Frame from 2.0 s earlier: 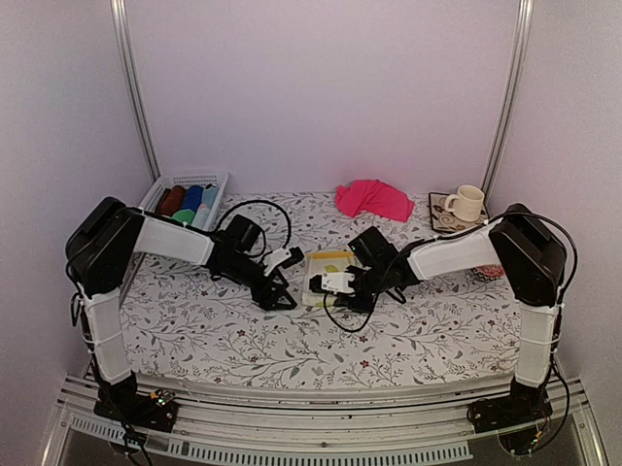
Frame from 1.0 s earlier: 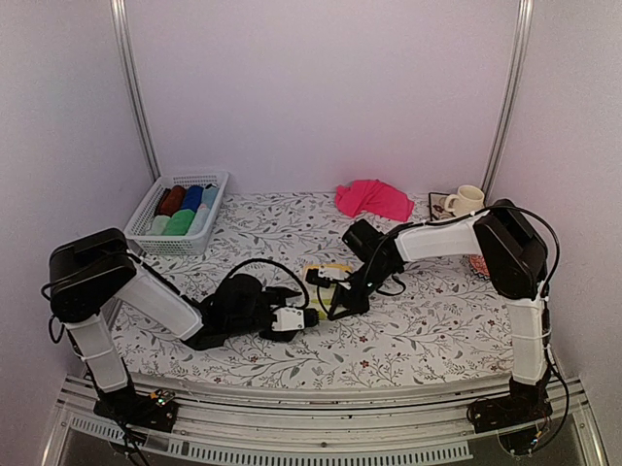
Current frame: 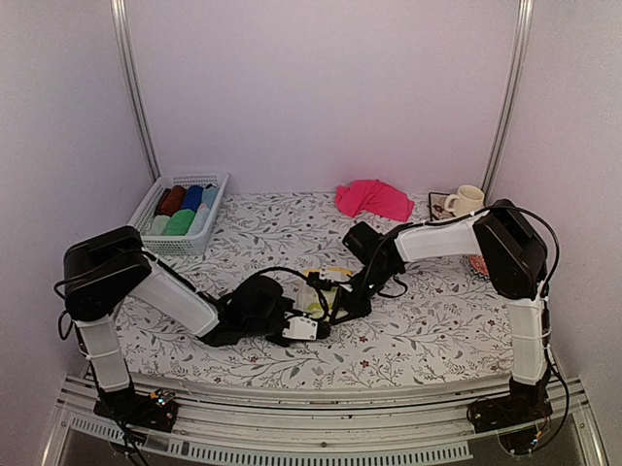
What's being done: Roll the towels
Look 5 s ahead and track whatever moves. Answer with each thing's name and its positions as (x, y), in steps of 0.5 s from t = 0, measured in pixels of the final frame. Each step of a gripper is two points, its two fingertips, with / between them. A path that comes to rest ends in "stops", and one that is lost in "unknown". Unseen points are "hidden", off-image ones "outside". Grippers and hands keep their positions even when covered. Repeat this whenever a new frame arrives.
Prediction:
robot's left gripper: (309, 318)/(309, 321) (314, 323)/(314, 326) (314, 314)/(314, 318) (314, 309)/(314, 312) (314, 310)/(314, 312) (314, 310)/(314, 312) (311, 307)/(311, 314) (294, 280)/(298, 313) (304, 293)/(304, 329) (312, 299)/(311, 327) (316, 306)/(316, 315)
robot's right gripper: (332, 324)/(332, 321) (339, 315)/(340, 301) (357, 314)/(358, 292) (346, 318)/(344, 295) (339, 311)/(337, 289) (341, 317)/(339, 297) (338, 311)/(337, 305) stops

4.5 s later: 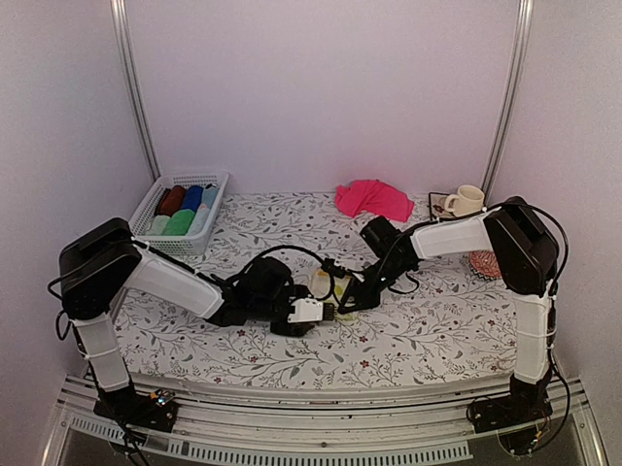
yellow and white patterned towel: (331, 295) (332, 295) (339, 295) (346, 294) (347, 293) (345, 294) (342, 293) (337, 297) (339, 302) (344, 295) (347, 294)
robot's left gripper: (314, 299)/(312, 326) (316, 308)/(316, 314) (319, 315)/(319, 318) (325, 308)/(325, 311) (326, 308)/(326, 310) (325, 309)/(325, 312) (320, 300)/(322, 315) (303, 281)/(309, 310) (317, 285)/(318, 318) (322, 289)/(322, 319) (329, 286)/(330, 314)
robot's right gripper: (341, 311)/(341, 308) (341, 311)/(341, 308) (351, 308)/(354, 292) (368, 309)/(369, 287) (357, 318)/(356, 295) (353, 317)/(352, 299) (350, 311)/(350, 305) (353, 315)/(353, 310) (356, 316)/(357, 312) (357, 309)/(358, 306) (358, 308)/(359, 306)

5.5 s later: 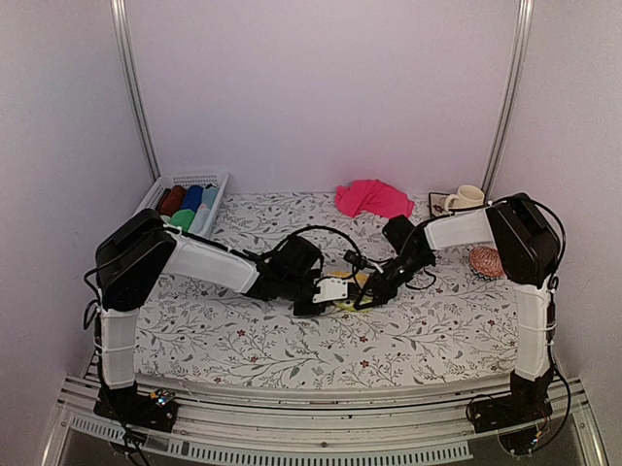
yellow and white patterned towel: (350, 292) (352, 303) (354, 301) (351, 299) (344, 299) (342, 301) (342, 302) (343, 302) (347, 302) (351, 302) (358, 298)
robot's left gripper: (331, 300)/(331, 304) (331, 311)/(331, 314) (333, 309)/(334, 312) (335, 310)/(335, 312) (325, 300)/(328, 317) (295, 275)/(301, 306) (326, 287)/(325, 321) (330, 296)/(329, 327) (335, 301)/(335, 314) (337, 305)/(337, 308) (342, 303)/(343, 306)
robot's right gripper: (357, 307)/(360, 303) (375, 300)/(380, 283) (367, 319)/(366, 292) (355, 319)/(354, 296) (353, 309)/(353, 303) (353, 312)/(354, 307) (349, 309)/(350, 305) (350, 307)/(350, 303) (350, 308)/(351, 303) (351, 295)/(354, 283) (372, 286)/(384, 283)

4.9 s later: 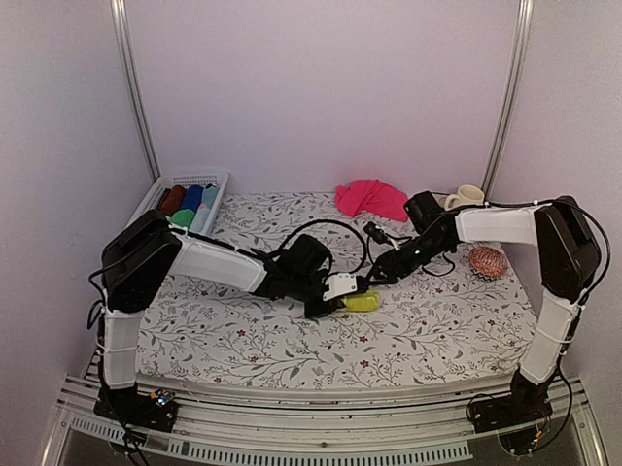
yellow and white patterned towel: (356, 300) (367, 288) (371, 285) (371, 283) (368, 282) (362, 277) (356, 263) (355, 245) (353, 229) (347, 230) (345, 229)
robot's left gripper: (341, 304)/(342, 307) (353, 296)/(354, 298) (359, 293)/(360, 295) (362, 290)/(364, 291) (363, 290)/(365, 291) (342, 284)/(360, 298) (296, 252)/(318, 261) (324, 232)/(328, 239) (342, 245)/(336, 250) (344, 248)/(340, 254) (346, 243)/(355, 251)
robot's right gripper: (366, 282)/(376, 277) (379, 288)/(392, 294) (377, 276)/(391, 287) (372, 273)/(385, 287) (366, 273)/(373, 280) (362, 271)/(365, 274) (357, 250)/(360, 251) (358, 226)/(358, 225) (353, 215)/(352, 214) (345, 223)/(346, 221) (343, 221)/(345, 221)

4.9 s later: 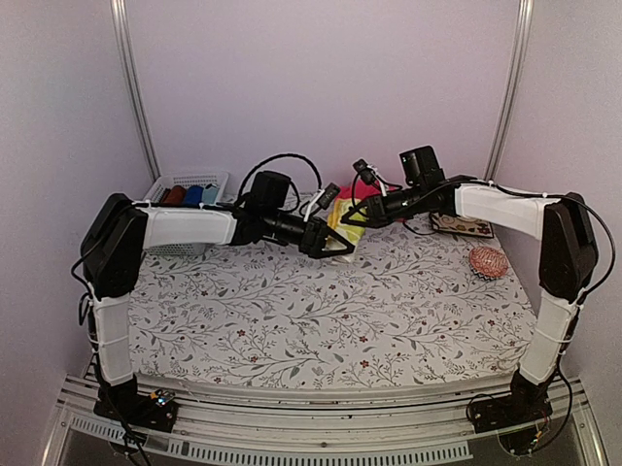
yellow and white patterned towel: (345, 229) (346, 231) (343, 235) (291, 213) (225, 189) (177, 195) (153, 208) (154, 214) (158, 216) stops
robot's left gripper: (346, 242)/(353, 250) (349, 245)/(356, 251) (347, 250)/(351, 253) (306, 233)/(310, 235) (226, 198)/(231, 198) (179, 206)/(184, 207) (150, 220)/(155, 221) (152, 225)/(159, 226) (155, 230)/(168, 231) (146, 220)/(168, 222) (146, 219)/(159, 221)
robot's right gripper: (343, 221)/(346, 220) (341, 219)/(344, 219) (339, 222)/(348, 223) (355, 212)/(375, 216) (362, 220)/(384, 221) (364, 223)/(387, 224) (367, 232)/(390, 232) (366, 230)/(388, 231) (360, 235)/(382, 235) (357, 231)/(380, 231) (357, 231)/(379, 230)

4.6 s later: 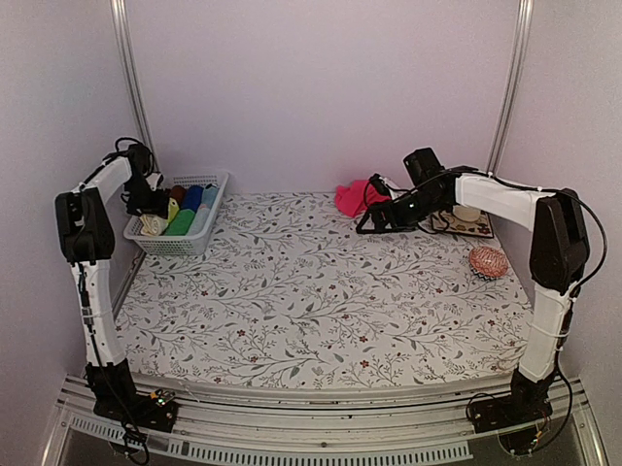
robot's left gripper: (145, 216)/(167, 218) (145, 219)/(161, 222) (136, 219)/(154, 223) (136, 214)/(148, 217) (137, 220)/(148, 224) (131, 210)/(150, 218) (125, 201)/(153, 211) (158, 190)/(192, 196) (208, 223)/(241, 233) (223, 224)/(257, 234) (236, 218)/(270, 227)
robot's right gripper: (357, 231)/(379, 231) (357, 231)/(379, 230) (355, 233)/(377, 232) (353, 235)/(375, 234) (352, 233)/(374, 233) (350, 235)/(372, 233) (354, 220)/(379, 219) (375, 144)/(402, 163) (391, 135)/(417, 165) (385, 131)/(411, 161) (386, 164)/(407, 186)

